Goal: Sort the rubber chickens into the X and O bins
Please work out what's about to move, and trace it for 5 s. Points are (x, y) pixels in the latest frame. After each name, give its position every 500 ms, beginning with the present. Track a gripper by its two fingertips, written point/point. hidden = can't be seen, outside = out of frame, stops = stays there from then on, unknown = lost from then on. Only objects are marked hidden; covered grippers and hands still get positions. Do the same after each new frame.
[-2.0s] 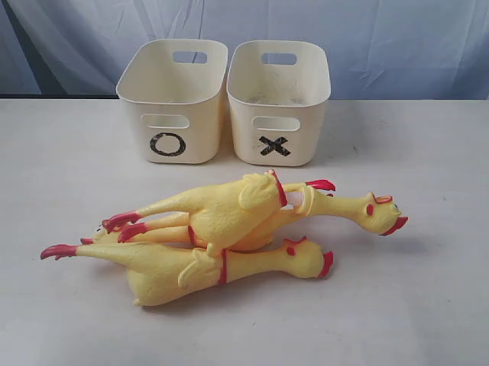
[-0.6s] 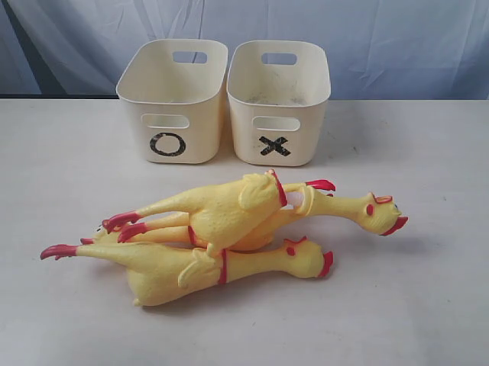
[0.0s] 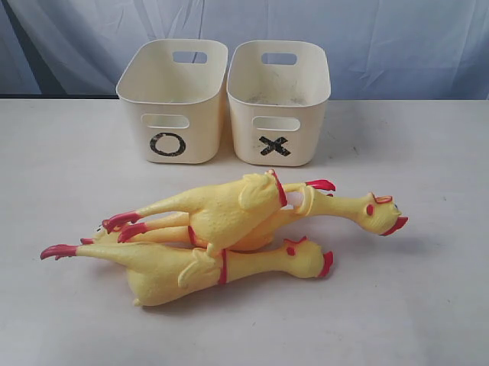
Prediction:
robot's left gripper: outside outside outside outside outside (52, 133)/(59, 136) (72, 120)/(96, 134) (77, 121)/(101, 134) stops

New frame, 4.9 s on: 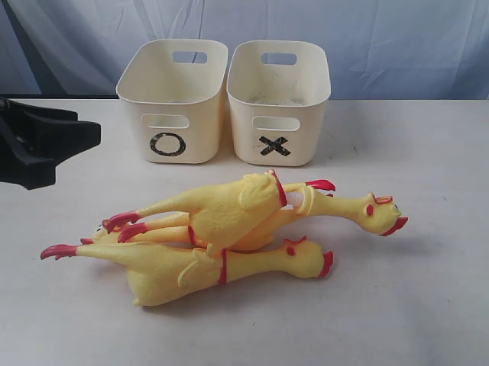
robot's right gripper: outside outside outside (438, 180)/(438, 180) (384, 209)/(413, 177) (347, 228)/(373, 186) (351, 223)/(370, 176) (334, 226)/(346, 176) (328, 230)/(339, 181) (330, 221)/(337, 188) (334, 219)/(337, 201)

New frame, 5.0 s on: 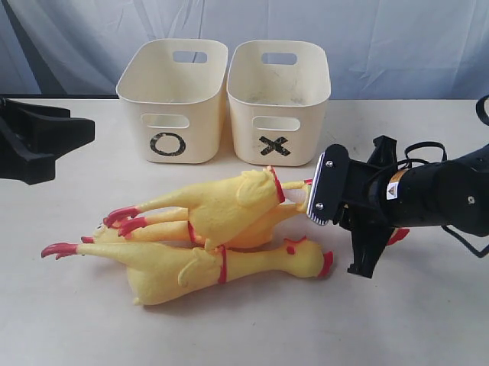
detached rubber chicken head with white tube: (353, 213) (356, 214) (364, 208) (383, 196) (395, 186) (400, 175) (366, 152) (331, 95) (317, 68) (309, 50) (299, 45)
robot's right gripper: (334, 219)/(337, 201) (338, 224)/(340, 207) (346, 220)/(347, 203) (368, 206)/(366, 189) (399, 188)/(397, 171) (396, 176)/(403, 161) (349, 161)/(362, 151) (314, 86)/(329, 79) (293, 55)/(306, 49) (318, 23)/(331, 21) (292, 29)/(304, 27)

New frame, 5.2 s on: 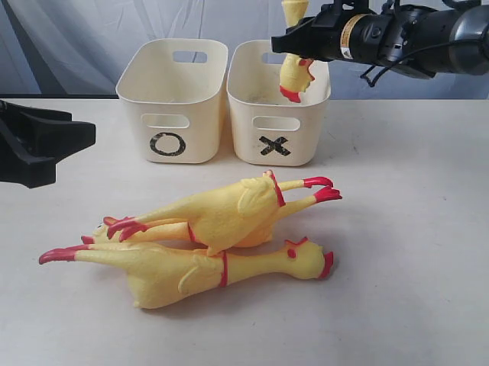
detached rubber chicken head with white tube: (295, 50) (289, 68) (282, 85) (280, 90) stops
robot's right gripper: (289, 35)/(300, 34) (284, 62)/(294, 60) (277, 76)/(296, 71) (284, 47)/(299, 42) (249, 104)/(260, 96) (191, 148)/(204, 114) (170, 187)/(182, 145) (178, 190)/(192, 149) (169, 194)/(183, 152) (163, 196)/(179, 154) (169, 170)/(193, 134)

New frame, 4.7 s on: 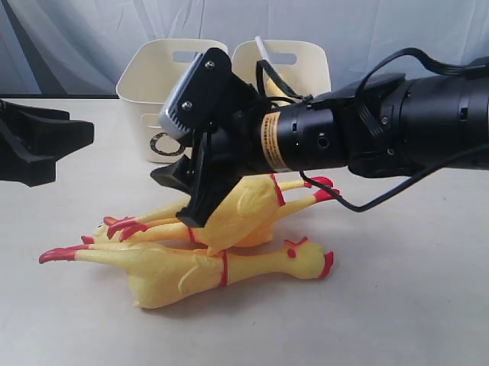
headless rubber chicken body: (219, 213) (219, 213) (219, 213) (219, 213) (219, 213) (219, 213) (219, 213) (219, 212) (219, 211) (215, 180) (202, 122)
whole rubber chicken: (219, 221) (219, 221) (219, 221) (219, 221) (219, 221) (219, 221) (219, 221) (218, 220) (218, 219) (212, 209) (214, 213)
robot's right gripper: (154, 176)/(175, 136) (176, 180)/(197, 141) (195, 186)/(206, 163) (181, 183)/(181, 183) (166, 222)/(166, 221) (159, 189)/(160, 187) (168, 216)/(176, 179) (180, 221)/(186, 185) (182, 218)/(186, 194) (178, 187)/(182, 162) (163, 105)/(181, 88)

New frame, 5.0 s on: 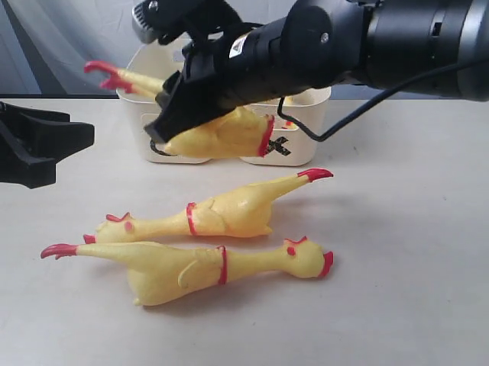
headless rubber chicken body: (202, 122) (240, 83) (273, 53) (274, 63) (272, 70) (268, 93) (265, 107) stops
robot's left gripper: (69, 122)/(94, 134) (69, 122)/(94, 134) (69, 122)/(94, 134) (70, 123)/(95, 135) (70, 123)/(95, 135) (70, 123)/(95, 135) (70, 123)/(95, 135) (71, 123)/(96, 135) (75, 125)/(99, 138) (94, 136)/(114, 151) (113, 142)/(126, 153)
robot's right gripper: (163, 105)/(181, 88) (243, 9)/(265, 10) (267, 4)/(289, 6) (266, 27)/(285, 28) (263, 37)/(282, 37) (260, 38)/(284, 38) (252, 35)/(287, 35) (279, 9)/(280, 8) (368, 16)/(368, 16) (464, 22)/(465, 22) (487, 55)/(487, 55)

